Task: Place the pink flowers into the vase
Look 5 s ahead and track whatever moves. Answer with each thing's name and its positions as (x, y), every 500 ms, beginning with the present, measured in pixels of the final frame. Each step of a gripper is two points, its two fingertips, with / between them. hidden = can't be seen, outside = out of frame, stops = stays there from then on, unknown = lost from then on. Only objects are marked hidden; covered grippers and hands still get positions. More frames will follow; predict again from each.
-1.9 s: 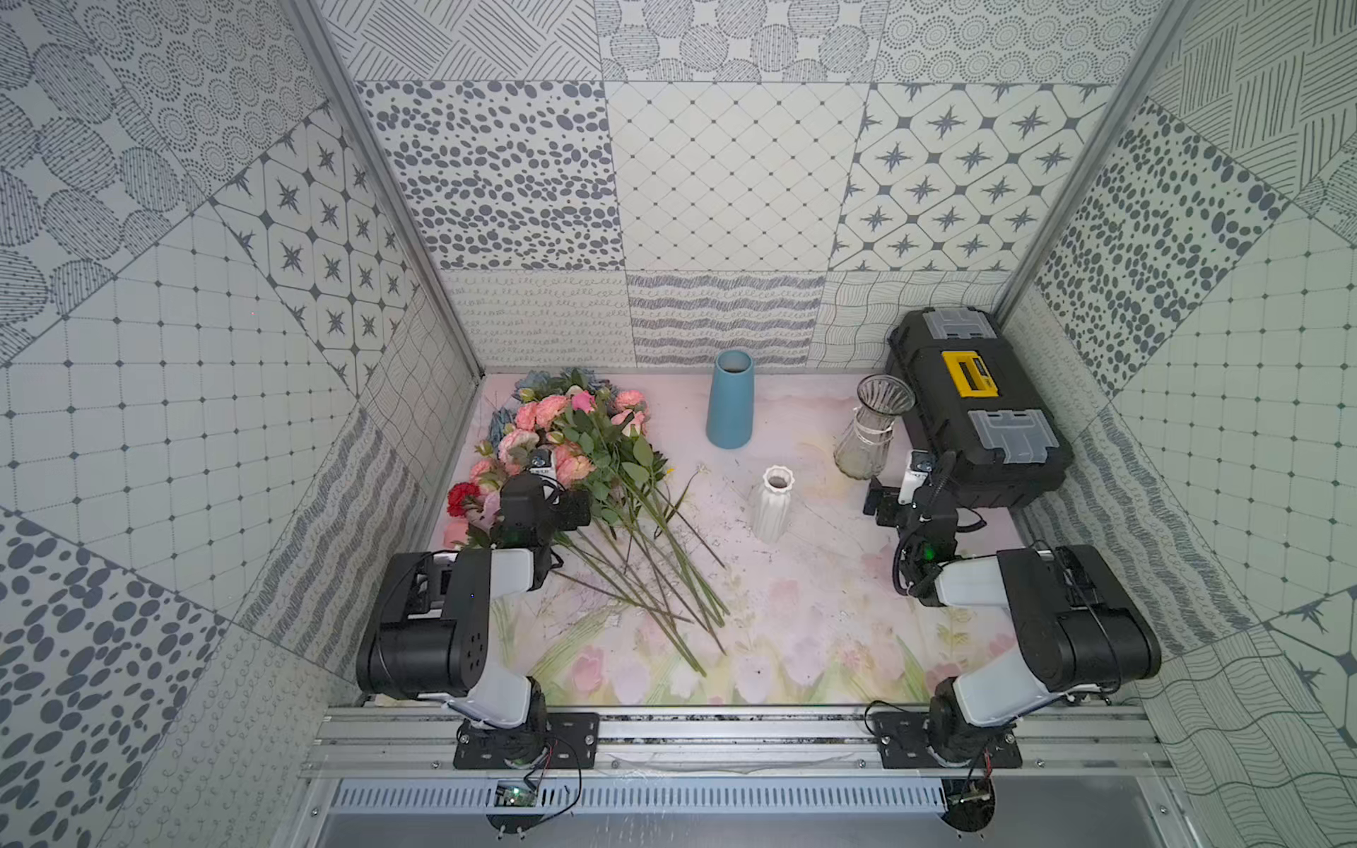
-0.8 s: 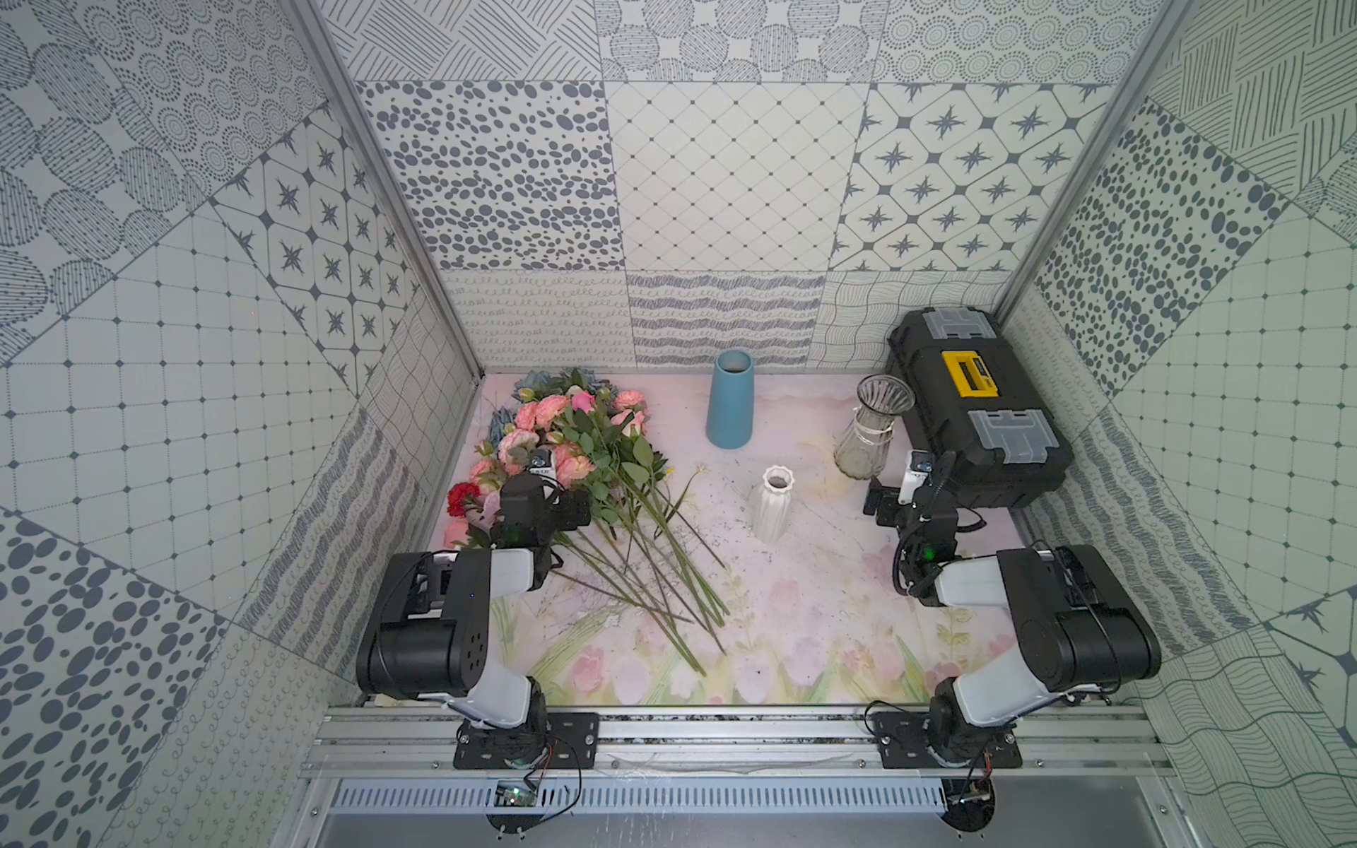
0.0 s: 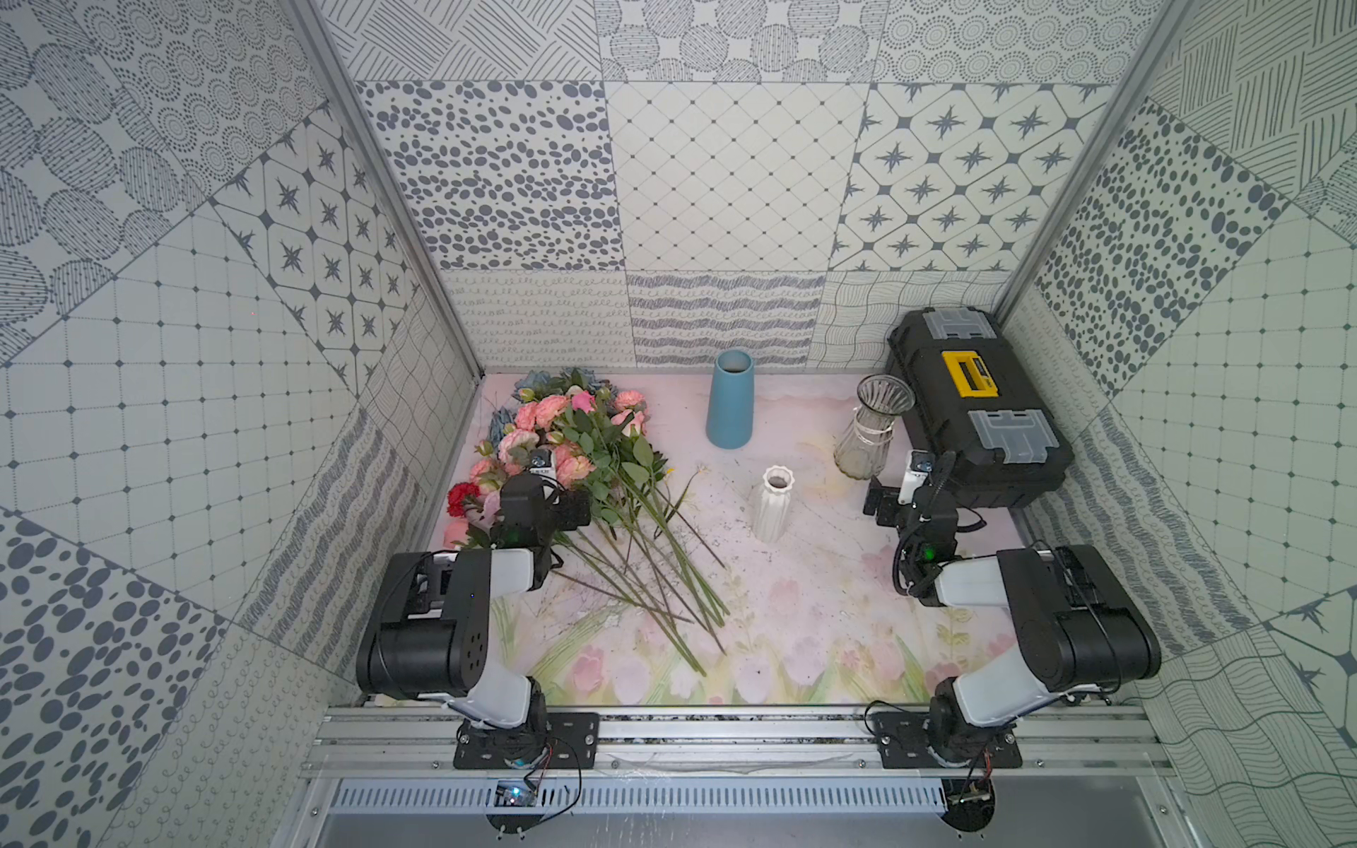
robot's left gripper: (537, 490)/(585, 489) (533, 477)/(582, 477) (521, 422)/(579, 416) (533, 440)/(583, 409) (509, 466)/(559, 428) (495, 514)/(547, 474) (500, 573)/(525, 541) (525, 582)/(537, 561) (540, 576)/(550, 559) (539, 576)/(545, 565) (540, 580)/(543, 576)
robot's right gripper: (875, 478)/(925, 484) (877, 474)/(929, 479) (880, 427)/(933, 440) (861, 448)/(909, 462) (861, 447)/(908, 461) (836, 474)/(881, 484) stops

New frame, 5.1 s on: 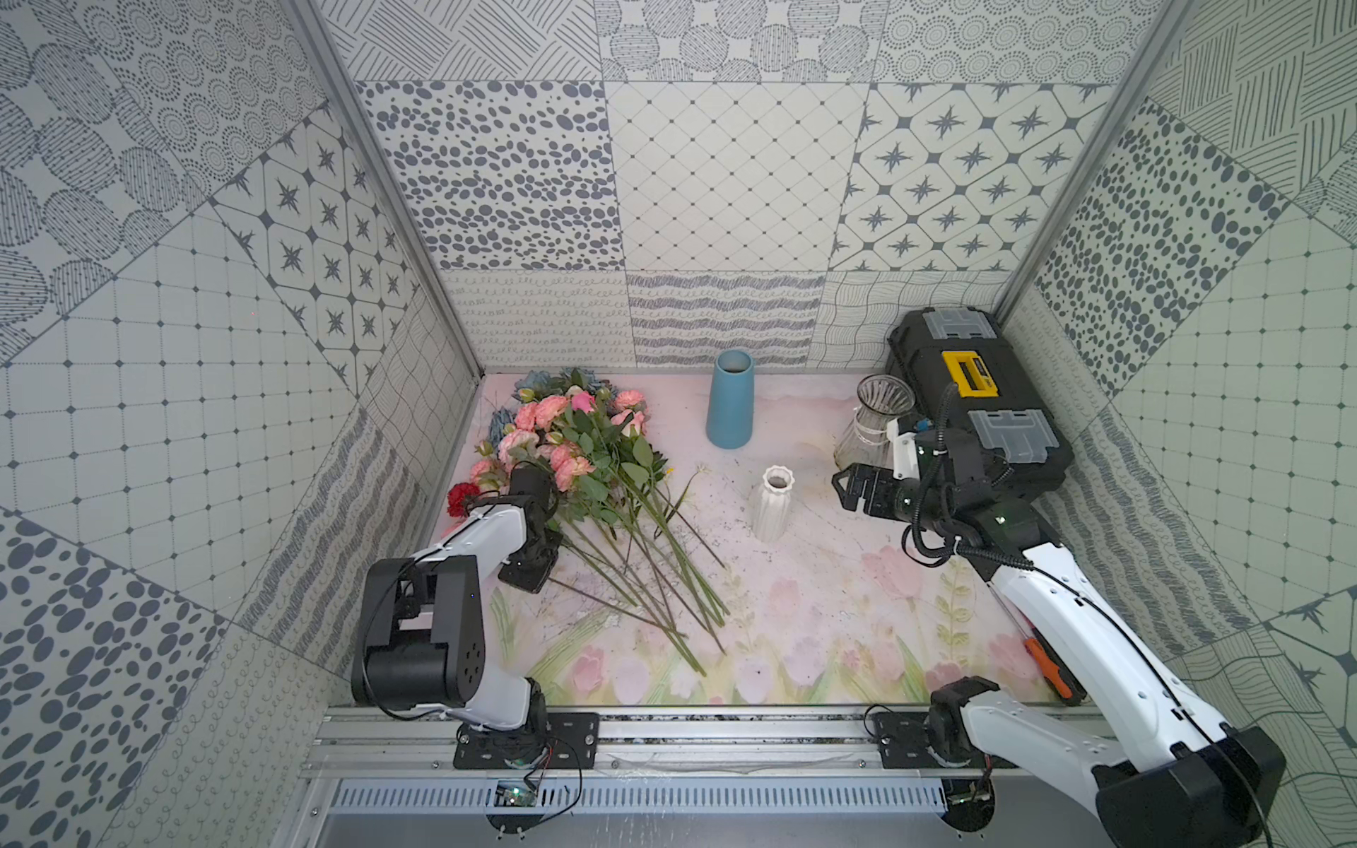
single pink rose stem: (543, 572) (530, 570) (509, 519) (559, 442) (615, 403) (676, 390) (691, 397) (689, 392) (690, 390) (706, 378) (728, 327)
robot's left gripper: (540, 581)/(542, 579) (530, 572)/(530, 571) (521, 529)/(521, 528) (561, 447)/(561, 447) (633, 401)/(633, 401) (686, 410)/(686, 410) (700, 418)/(701, 418) (698, 412)/(699, 411) (686, 409)/(705, 408) (628, 437)/(661, 435) (575, 466)/(610, 462)
robot's right gripper: (834, 480)/(882, 489) (834, 479)/(883, 488) (836, 479)/(885, 488) (822, 465)/(868, 470) (739, 458)/(768, 451) (695, 454)/(707, 450) (689, 450)/(697, 448) (687, 446)/(691, 444) (689, 443)/(690, 443) (705, 434)/(706, 433) (719, 373)/(721, 372)

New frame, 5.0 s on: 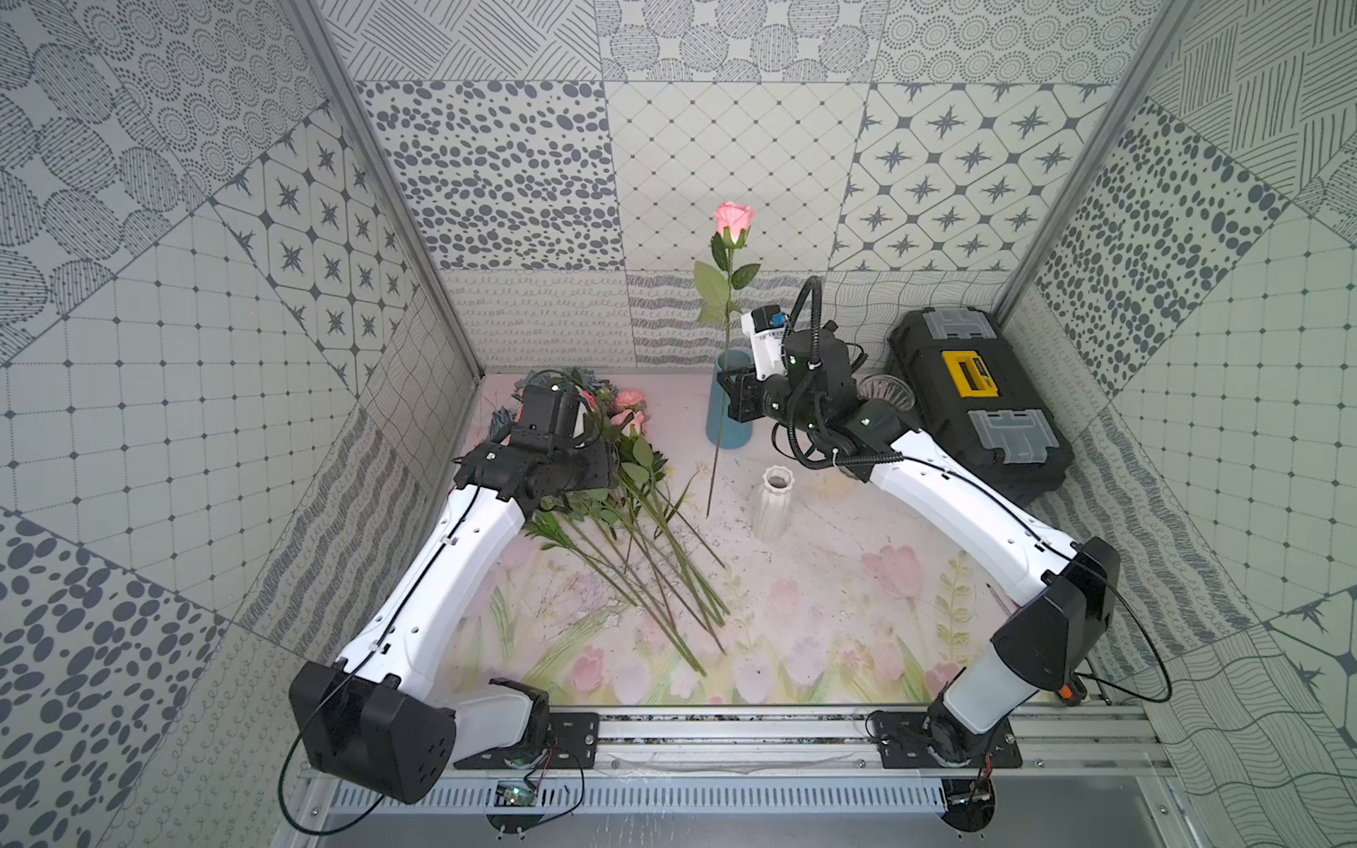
single pink rose stem: (725, 333) (765, 237) (783, 194) (780, 193) (757, 253) (756, 285) (752, 301) stops
robot's left gripper: (577, 466)/(612, 462) (557, 467)/(592, 463) (551, 465)/(586, 461) (546, 466)/(580, 461) (546, 467)/(580, 462) (547, 467)/(581, 462) (546, 468)/(582, 462) (535, 471)/(570, 463) (511, 491)/(536, 477) (523, 535)/(540, 517) (546, 508)/(553, 500)
robot's right gripper: (718, 376)/(719, 376) (743, 296)/(745, 296) (781, 234)/(784, 234) (767, 244)/(769, 244) (750, 291)/(752, 291) (748, 320)/(749, 320) (739, 337)/(755, 338) (748, 349)/(777, 350) (760, 417)/(791, 416) (772, 476)/(802, 471) (779, 475)/(809, 470)

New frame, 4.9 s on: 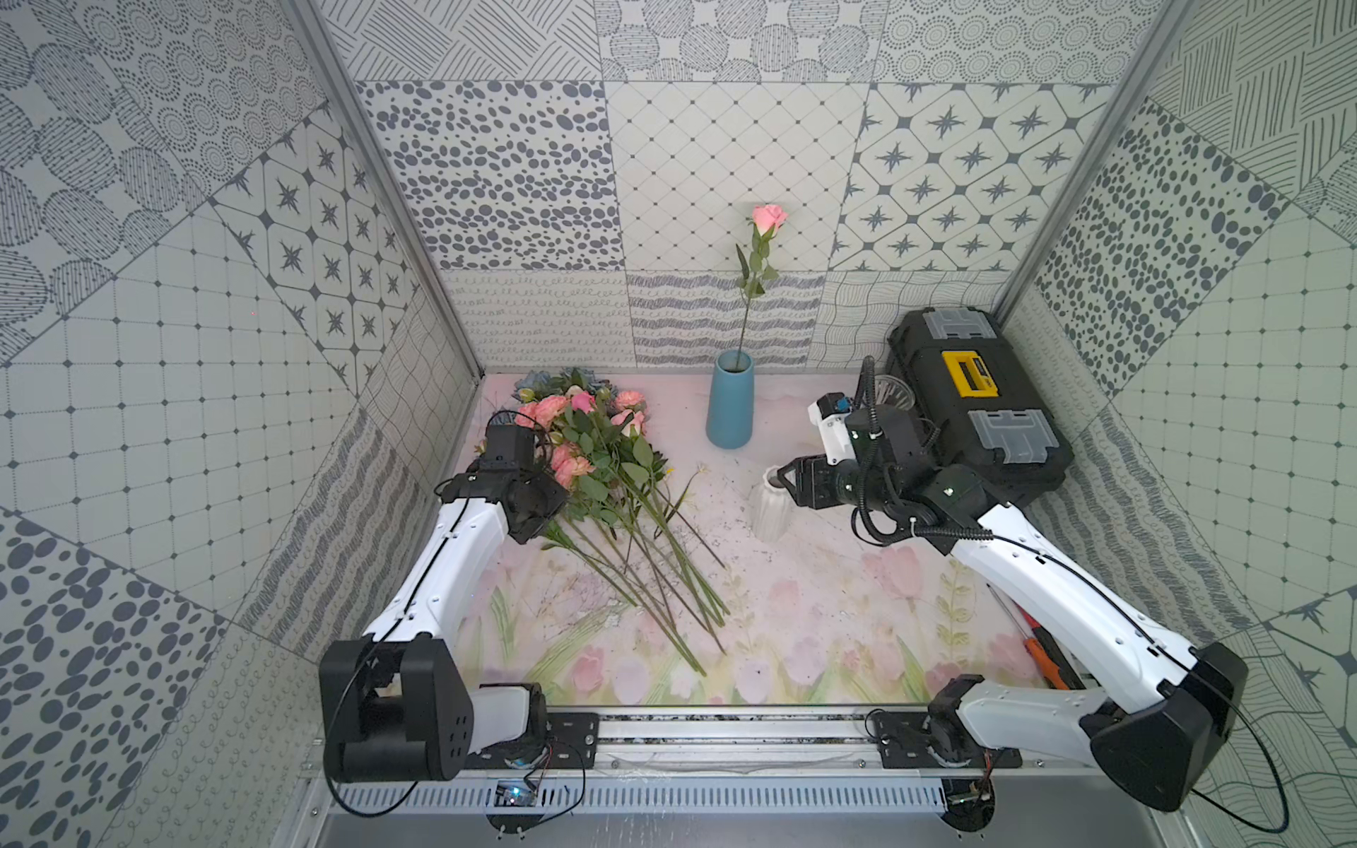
pale pink two-bloom flower stem: (577, 522) (577, 522) (577, 522) (578, 522) (579, 522) (579, 499) (580, 473) (583, 431) (613, 399) (636, 375) (645, 365)
robot's left gripper: (546, 514)/(555, 505) (561, 512)/(566, 504) (587, 538)/(592, 531) (602, 531)/(606, 525) (608, 531)/(609, 529) (601, 510)/(602, 509) (591, 486)/(592, 486) (593, 461)/(594, 460) (638, 441)/(639, 441) (655, 421)/(656, 421) (664, 415)/(664, 414)
robot's right gripper: (778, 475)/(809, 470) (779, 474)/(809, 470) (780, 471)/(810, 467) (780, 471)/(810, 467) (780, 471)/(811, 467) (778, 471)/(809, 468) (771, 472)/(802, 468) (760, 463)/(789, 458) (714, 444)/(730, 438) (673, 459)/(681, 455) (662, 447)/(668, 444)

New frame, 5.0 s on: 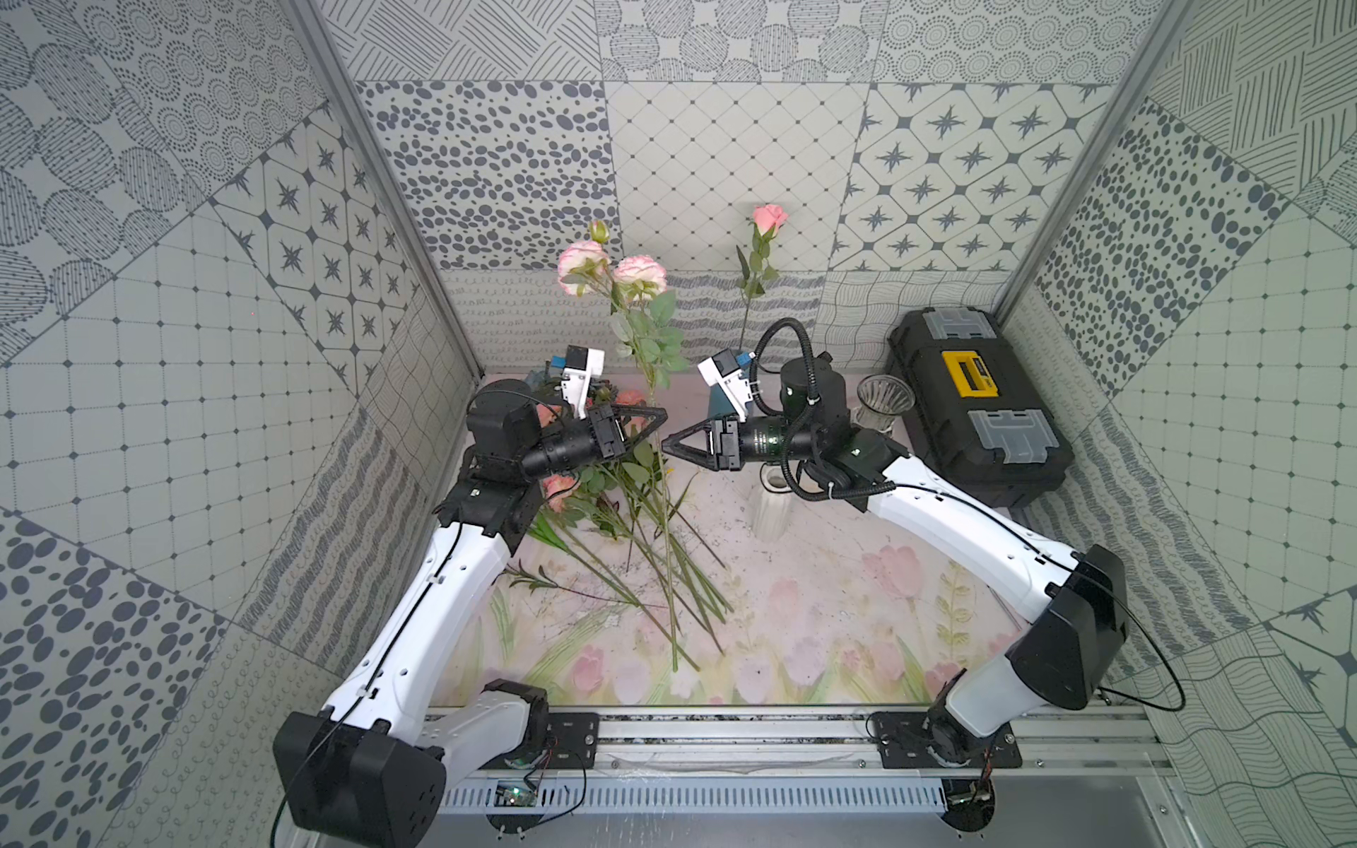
pale pink two-bloom flower stem: (645, 365) (652, 365) (653, 365) (653, 365) (655, 368) (669, 345) (684, 302) (698, 224) (746, 135) (745, 119) (728, 144)
robot's left gripper: (664, 415)/(664, 414) (673, 417)/(673, 417) (674, 415)/(674, 415) (673, 416)/(674, 416) (663, 414)/(676, 409) (586, 434)/(618, 427) (552, 481)/(586, 476) (542, 487)/(575, 483) stops
robot's right gripper: (662, 447)/(668, 444) (658, 441)/(662, 439) (655, 444)/(656, 443) (655, 444)/(656, 443) (658, 446)/(658, 446) (674, 426)/(675, 425) (690, 387)/(693, 386) (705, 319)/(707, 318) (738, 238)/(740, 237) (739, 211)/(742, 209) (730, 225)/(732, 224)

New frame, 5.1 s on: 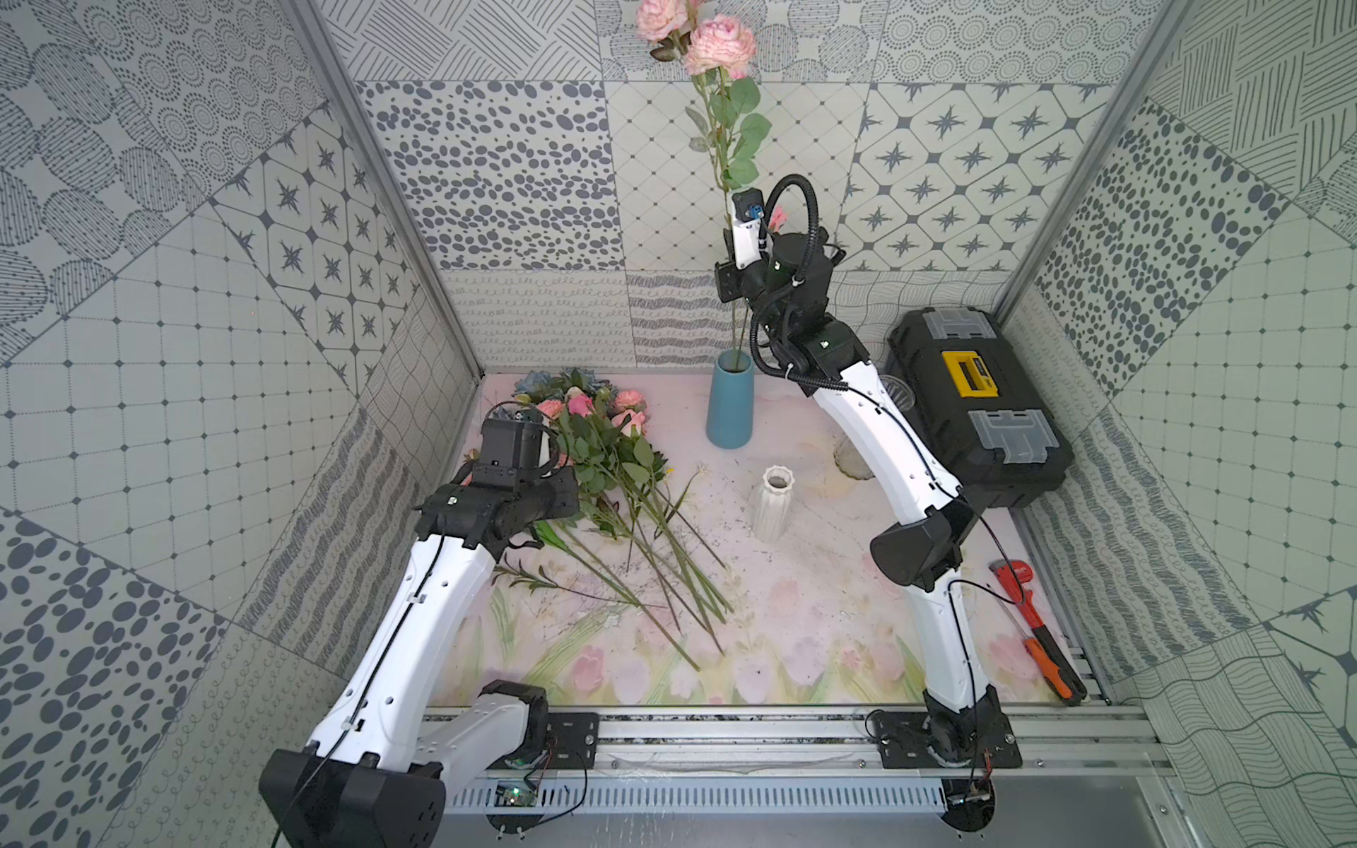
pale pink two-bloom flower stem: (725, 148) (724, 188) (724, 227) (719, 262) (694, 266) stops
robot's left gripper: (543, 490)/(575, 485) (544, 489)/(576, 485) (544, 489)/(576, 485) (544, 489)/(576, 485) (541, 489)/(577, 484) (542, 490)/(573, 484) (554, 497)/(579, 486) (580, 548)/(594, 537) (603, 545)/(613, 533) (621, 529)/(628, 520) (627, 527)/(632, 520)
robot's right gripper: (727, 230)/(730, 229) (711, 301)/(713, 300) (714, 329)/(716, 328) (723, 338)/(730, 335) (717, 343)/(737, 335) (729, 337)/(757, 327) (749, 419)/(778, 412) (752, 444)/(781, 438) stops

